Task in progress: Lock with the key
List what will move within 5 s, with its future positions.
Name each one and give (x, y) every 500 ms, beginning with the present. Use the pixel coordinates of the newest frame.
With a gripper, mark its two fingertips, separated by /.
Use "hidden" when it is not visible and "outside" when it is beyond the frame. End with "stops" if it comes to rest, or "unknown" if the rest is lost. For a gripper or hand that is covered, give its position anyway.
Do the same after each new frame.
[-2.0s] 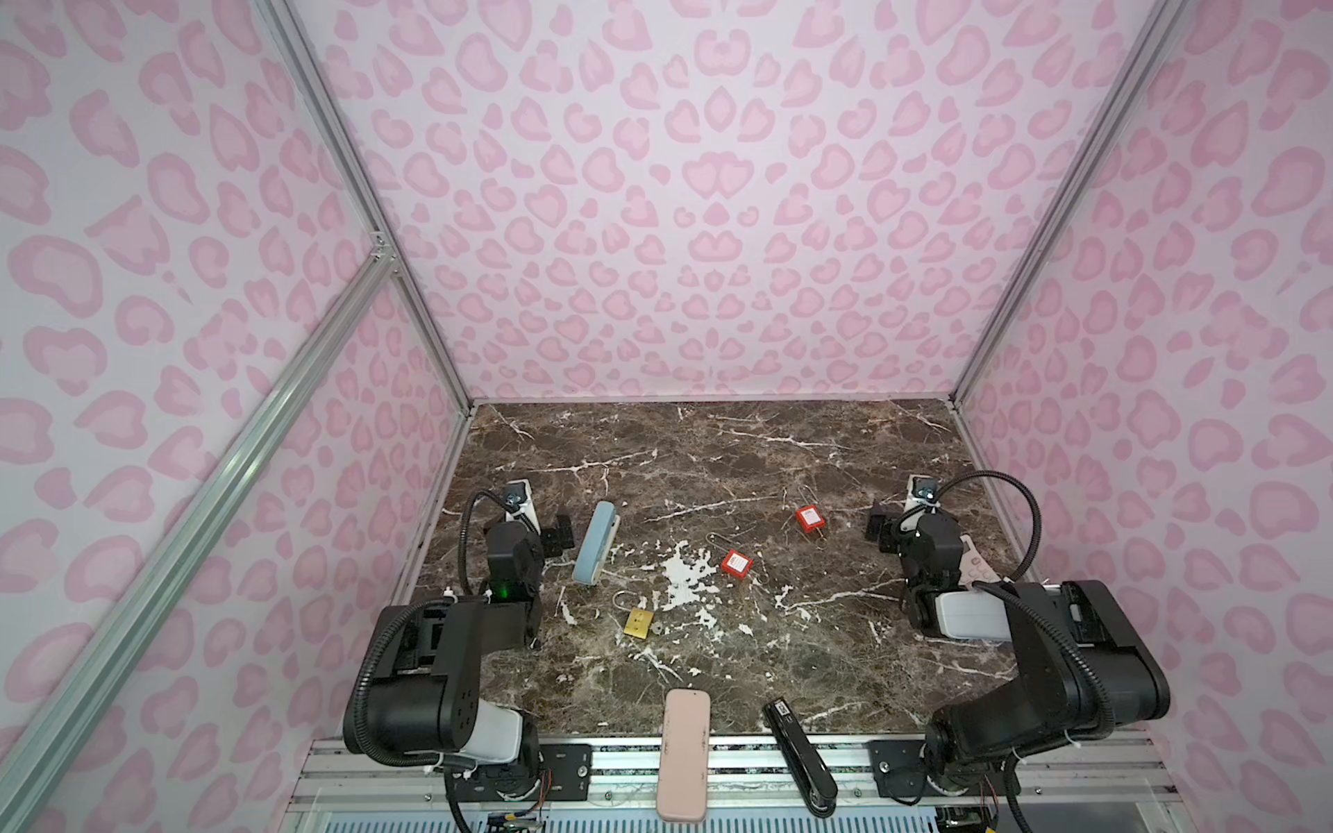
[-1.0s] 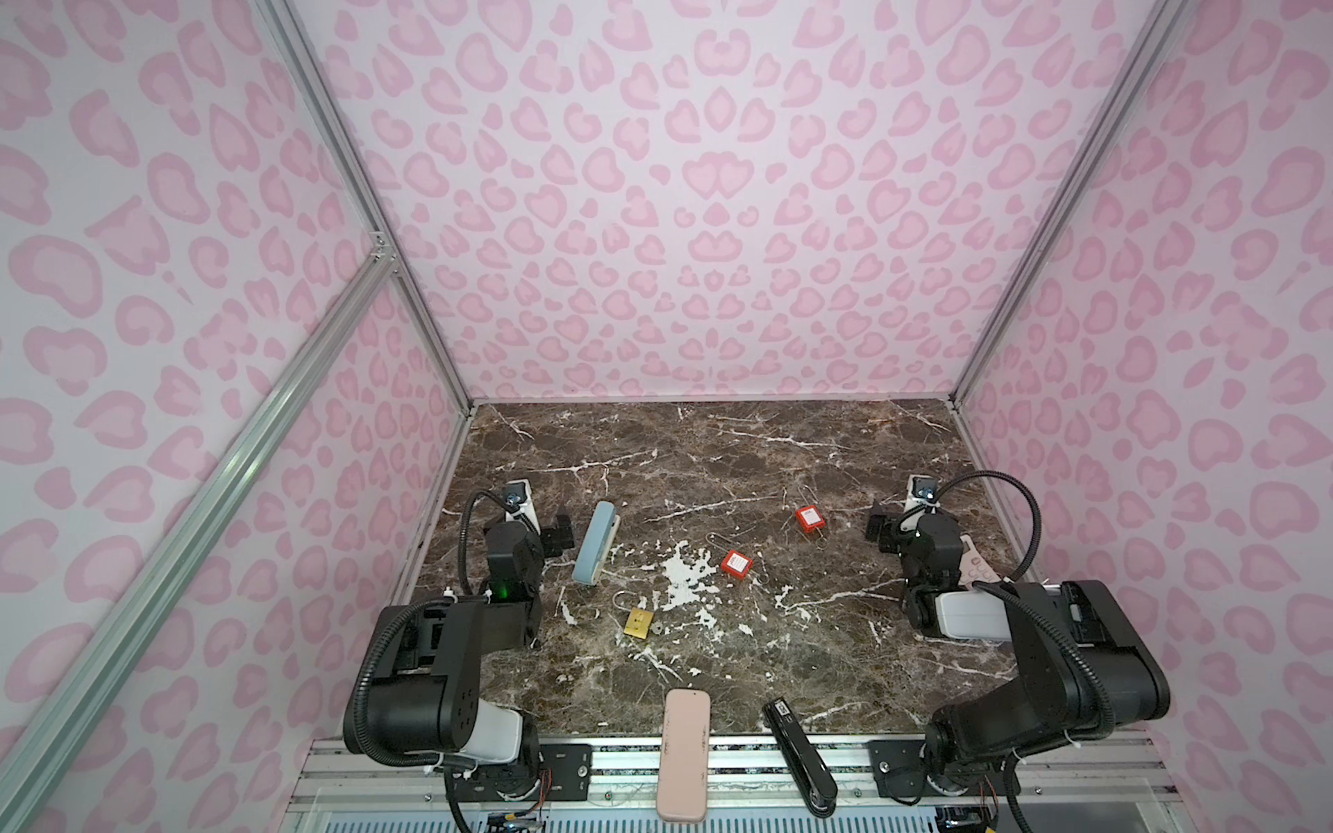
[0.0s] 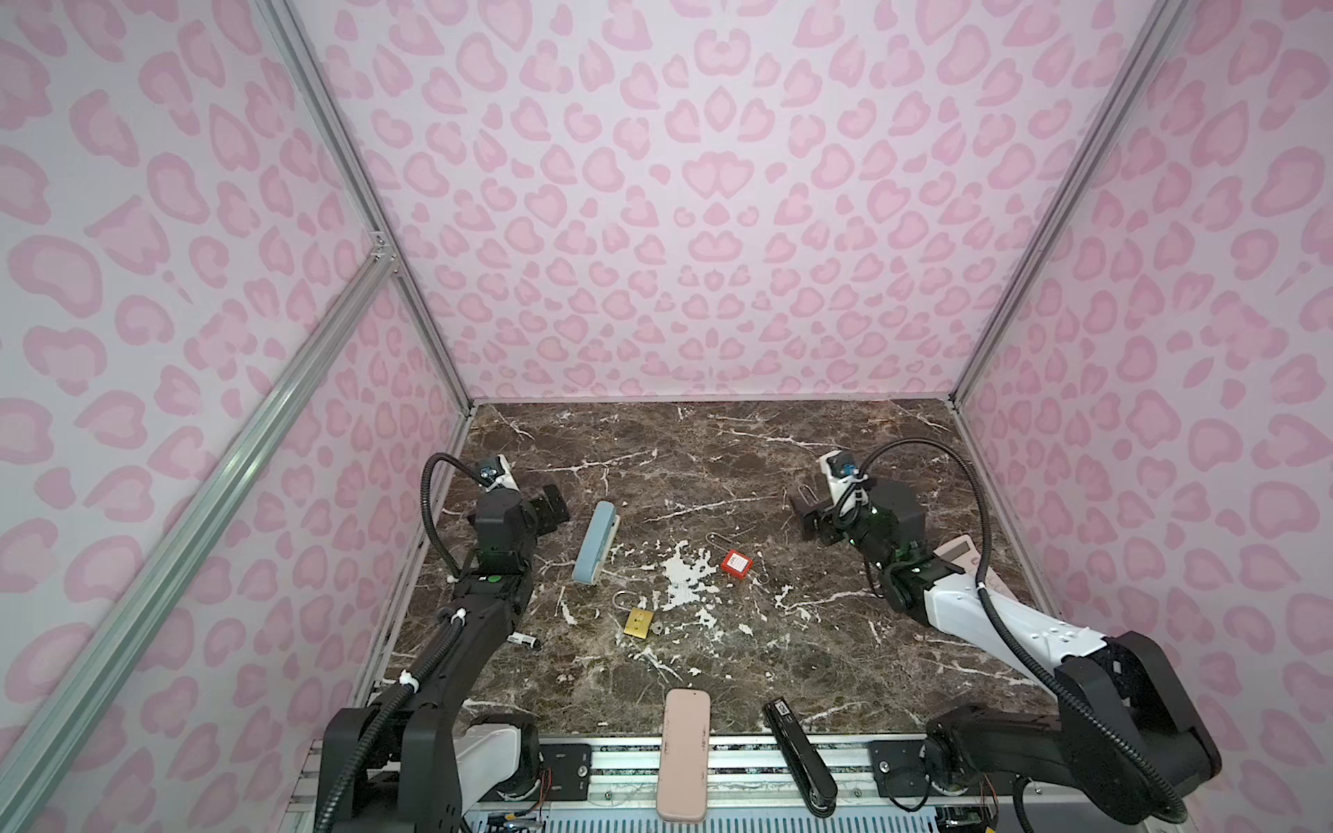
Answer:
brass padlock: (639, 619) (639, 619) (639, 619) (639, 619) (637, 619) (642, 602) (660, 564) (669, 537) (673, 529) (680, 514) (682, 470)
robot's left gripper: (500, 501)/(552, 483) (528, 574)/(571, 547) (543, 609)/(581, 578) (548, 618)/(584, 585) (551, 619)/(586, 586) (562, 619)/(594, 588) (593, 582)/(621, 562) (643, 536)/(665, 525) (664, 527)/(677, 521) (671, 512)/(676, 510) (674, 467)/(678, 465)
robot's right gripper: (790, 498)/(836, 476) (670, 620)/(686, 571) (649, 647)/(656, 607) (647, 647)/(655, 612) (640, 643)/(647, 610) (636, 633)/(642, 611) (657, 581)/(667, 562) (663, 553)/(673, 532) (666, 543)/(676, 522) (668, 532)/(681, 509) (715, 471)/(736, 448)

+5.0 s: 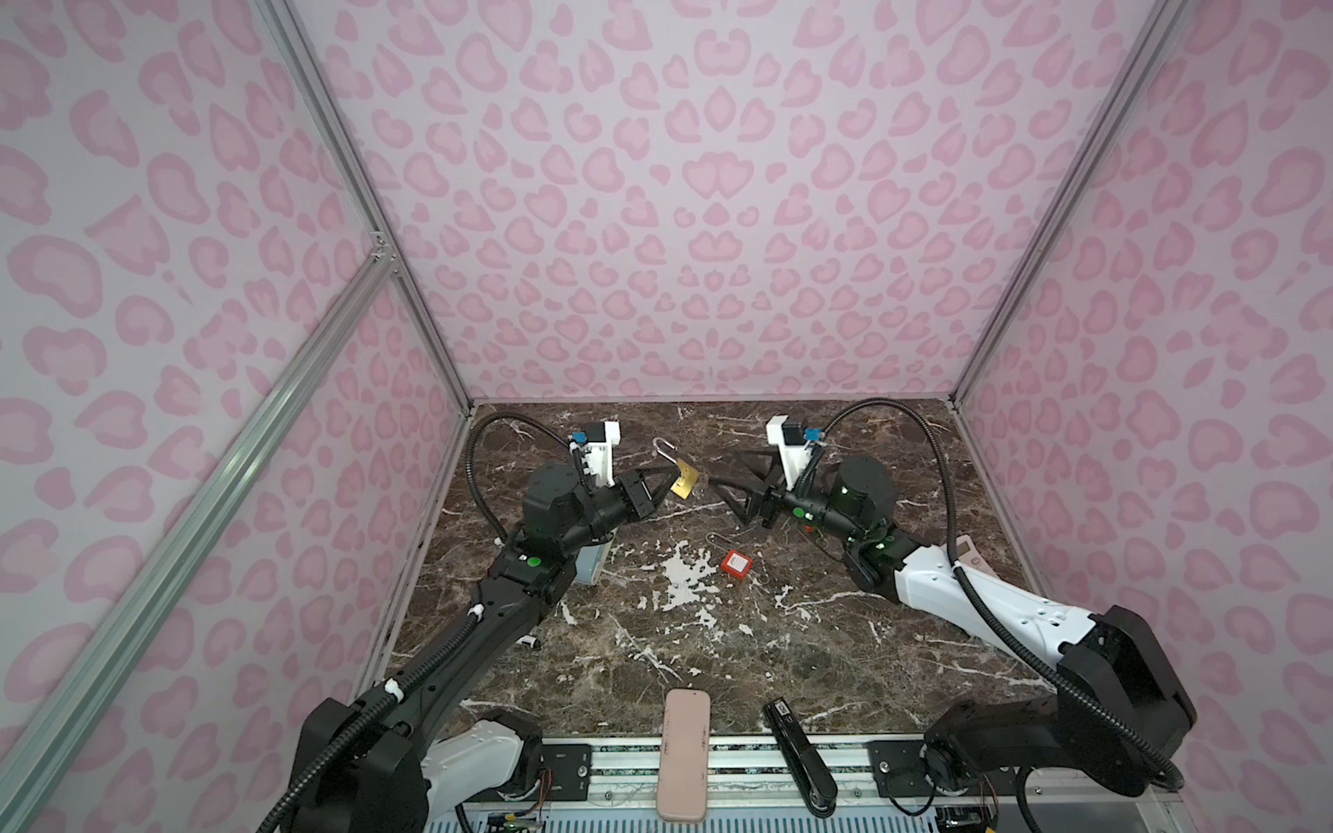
brass padlock: (681, 475) (698, 408) (711, 398) (719, 403) (726, 409) (725, 421) (706, 448) (706, 442) (707, 432) stops
robot's left gripper: (673, 471)/(677, 470) (690, 409)/(693, 407) (708, 398)/(710, 396) (710, 399)/(712, 397) (700, 407)/(707, 400) (674, 406)/(683, 400) (681, 407)/(689, 400) (684, 406)/(691, 400) (690, 411)/(696, 405) stops
robot's right gripper: (711, 478)/(732, 453) (745, 406)/(750, 411) (725, 399)/(723, 408) (720, 403)/(720, 406) (728, 405)/(728, 406) (736, 428)/(737, 429) (714, 452)/(715, 452) (714, 441)/(715, 441) (716, 431)/(716, 431) stops

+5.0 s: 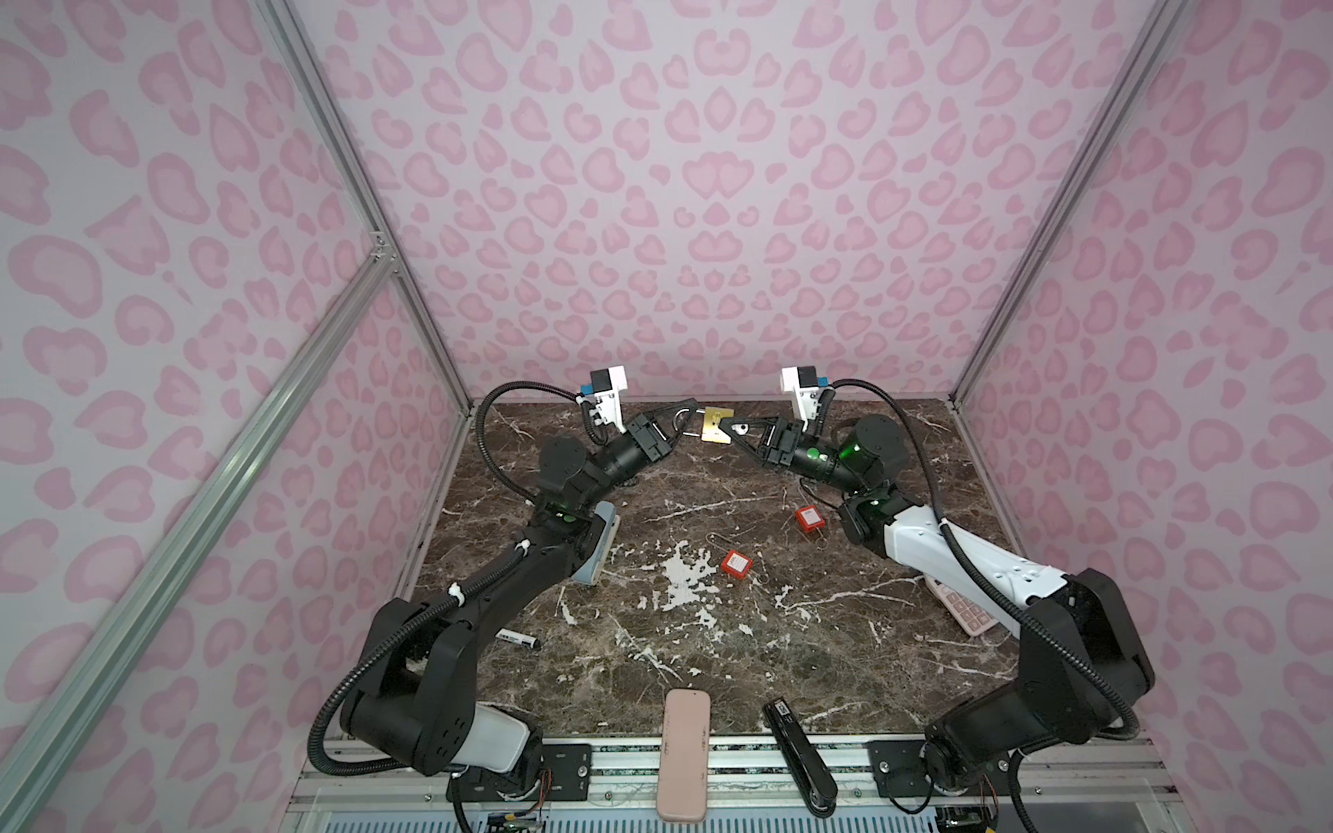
brass padlock: (712, 425) (714, 398) (729, 408) (737, 414) stops
robot's left gripper: (698, 406)/(699, 405) (713, 378)/(714, 377) (724, 394)/(726, 392) (716, 412)/(719, 407) (711, 416)/(712, 415) stops
robot's right gripper: (720, 424)/(720, 425) (721, 400)/(721, 401) (738, 407)/(737, 408) (750, 409)/(749, 411) (748, 413)/(747, 414) (741, 412)/(741, 414) (744, 407)/(744, 408) (752, 412)/(751, 413) (751, 416)/(751, 417) (737, 413)/(737, 414) (737, 407)/(737, 409)

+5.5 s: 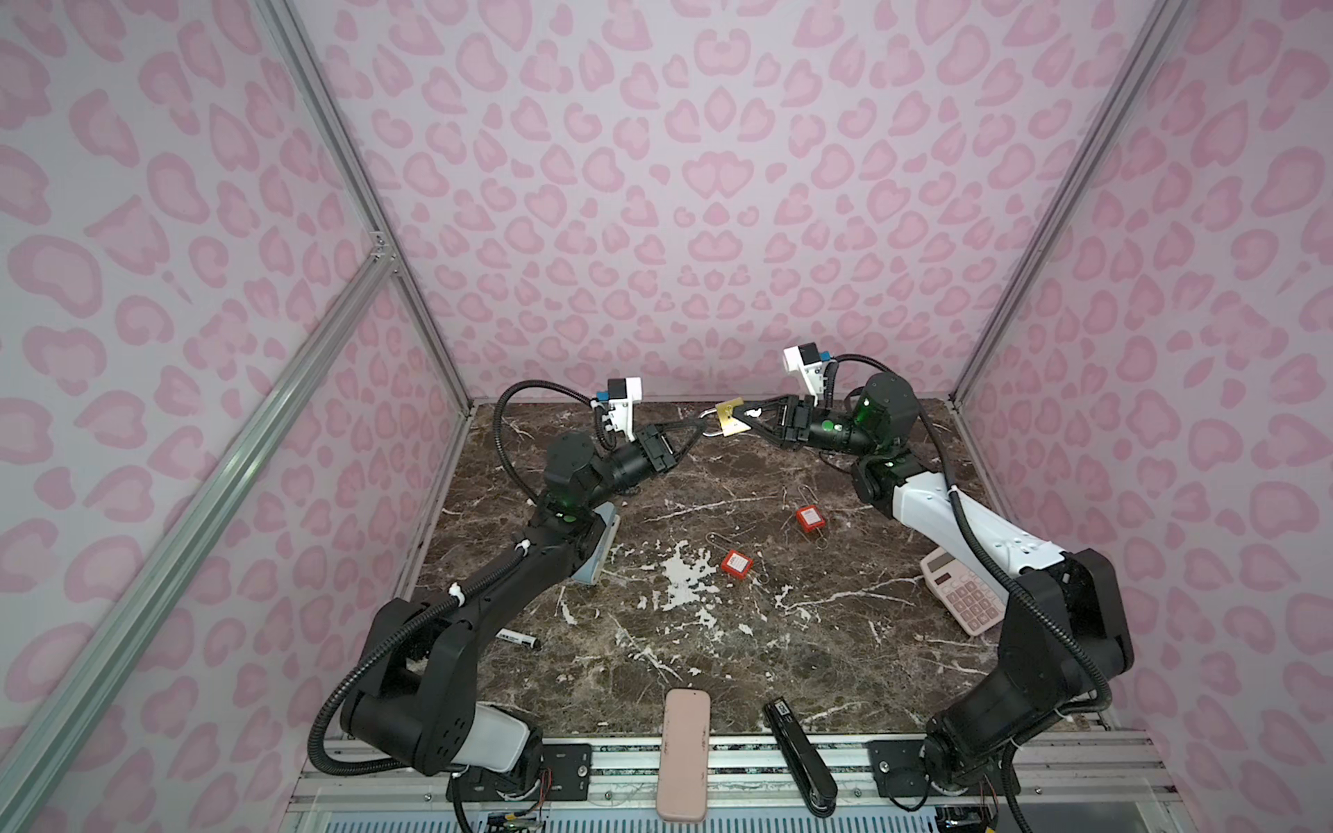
brass padlock: (727, 419) (736, 419) (721, 429) (717, 433) (719, 435) (717, 436) (714, 446) (702, 487) (690, 529) (687, 556) (687, 566)
robot's left gripper: (704, 424)/(704, 423) (704, 425)/(708, 422) (704, 431)/(706, 430) (703, 435)/(704, 434) (704, 432)/(705, 432) (703, 432)/(703, 432) (699, 436)/(700, 435) (693, 450)/(694, 450) (680, 519)/(682, 519) (679, 554)/(681, 553) (678, 563)/(682, 562)
robot's right gripper: (736, 410)/(736, 412) (744, 413)/(744, 415) (724, 423)/(724, 425) (742, 416)/(739, 421) (742, 417)/(739, 421) (737, 426)/(737, 426) (745, 428)/(745, 428) (777, 420)/(777, 420) (782, 435)/(782, 435) stops

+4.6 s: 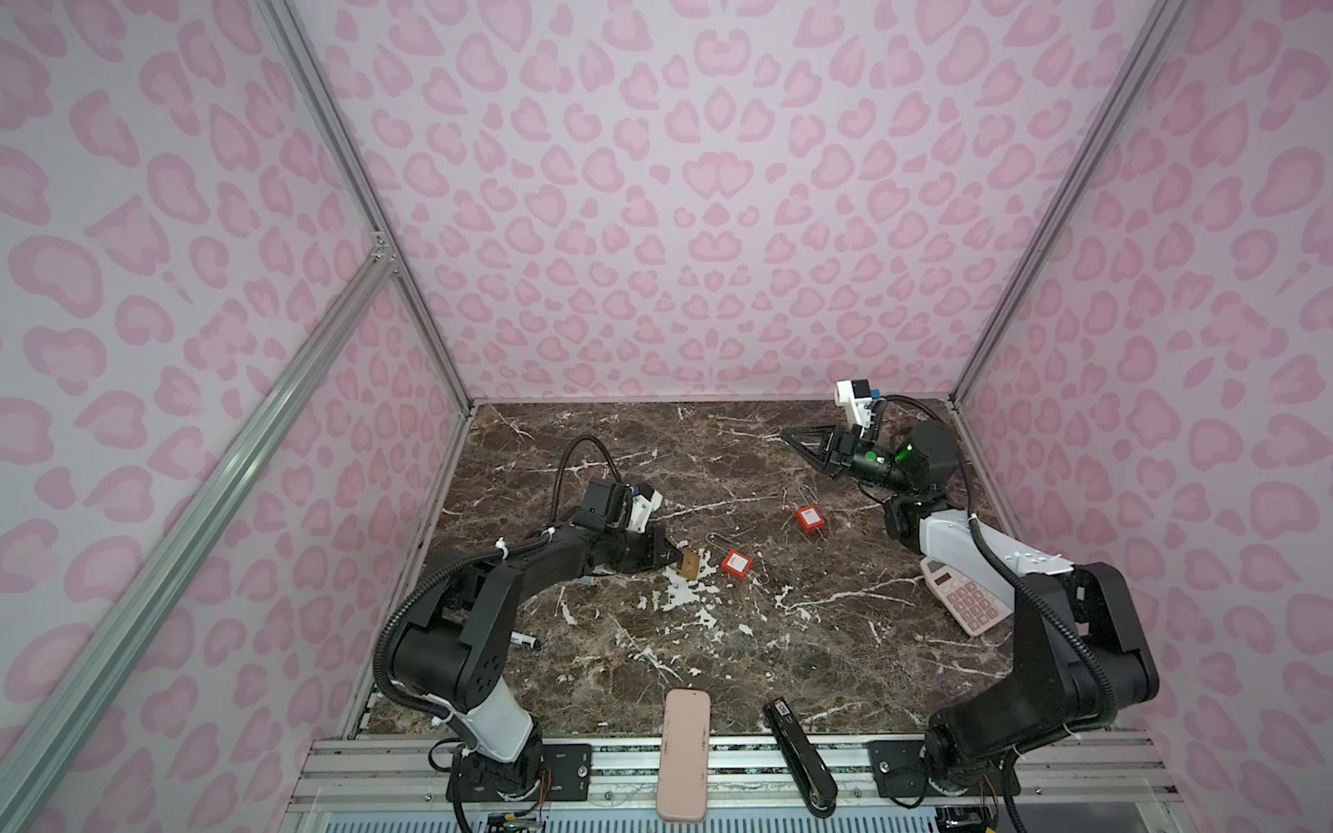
robot's left gripper: (679, 557)/(681, 556) (676, 563)/(684, 561) (674, 543)/(691, 540) (690, 535)/(708, 532) (676, 554)/(706, 551) (685, 554)/(715, 551) (670, 538)/(700, 533) (629, 533)/(661, 524) (619, 555)/(652, 545) stops
robot's right gripper: (783, 432)/(782, 432) (782, 434)/(782, 434) (783, 436)/(783, 436) (794, 441)/(794, 441) (790, 449)/(790, 449) (790, 449)/(790, 450) (755, 504)/(755, 504) (727, 564)/(727, 563) (709, 549)/(710, 549) stops

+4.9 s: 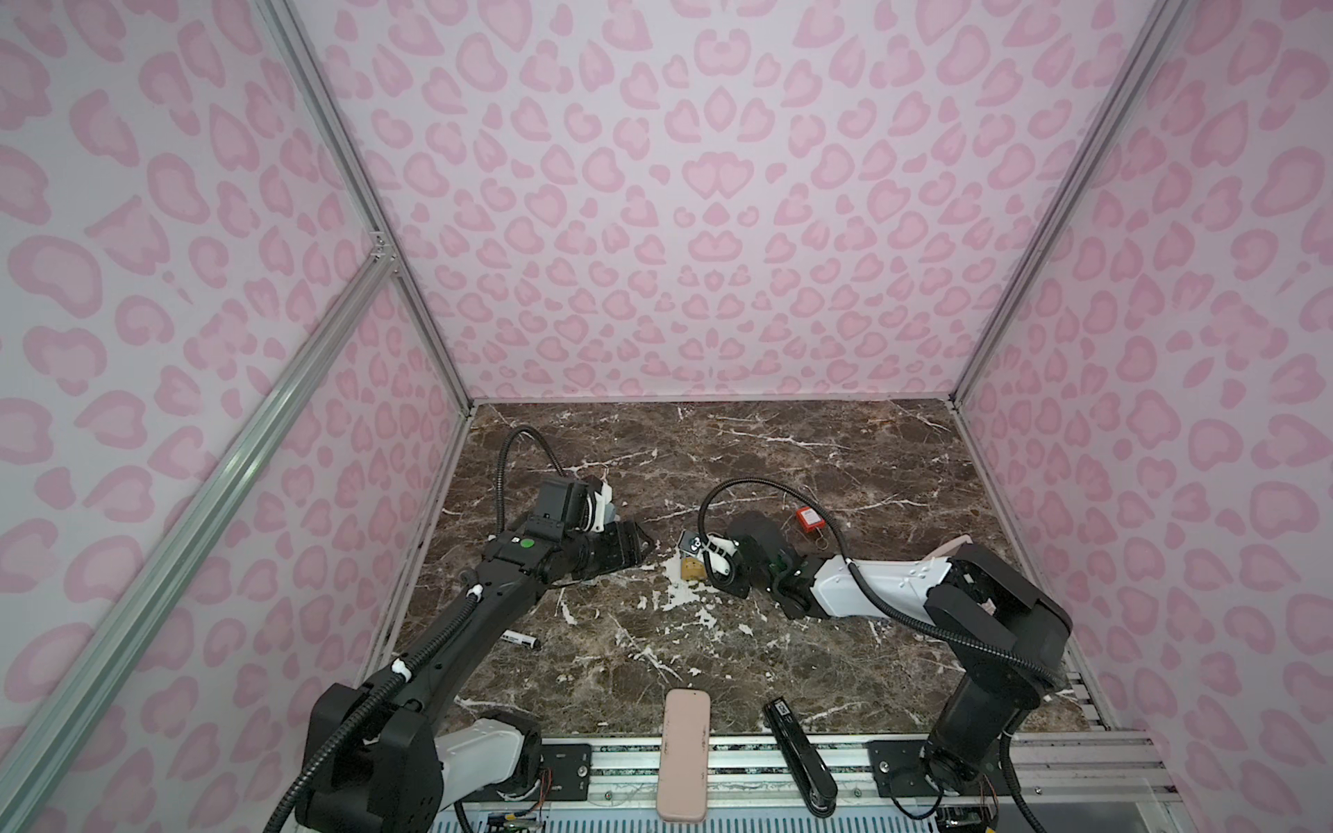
red padlock: hidden hidden hidden hidden hidden (735, 564) (735, 564) (731, 561) (727, 543) (723, 524) (722, 511)
robot's left gripper: (620, 555)/(653, 545) (622, 557)/(654, 546) (624, 556)/(655, 546) (625, 557)/(657, 546) (624, 556)/(656, 545) (632, 563)/(664, 553) (649, 564)/(680, 554) (652, 562)/(683, 551) (683, 547)/(710, 534) (714, 527)/(732, 515) (724, 519)/(730, 515)
robot's right gripper: (709, 553)/(709, 552) (712, 550)/(712, 549) (710, 555)/(711, 554) (712, 564)/(715, 556) (712, 553)/(723, 535) (729, 562)/(753, 538) (735, 580)/(752, 561) (735, 575)/(745, 562) (741, 551)/(753, 539) (730, 532)/(742, 522) (724, 526)/(736, 515)

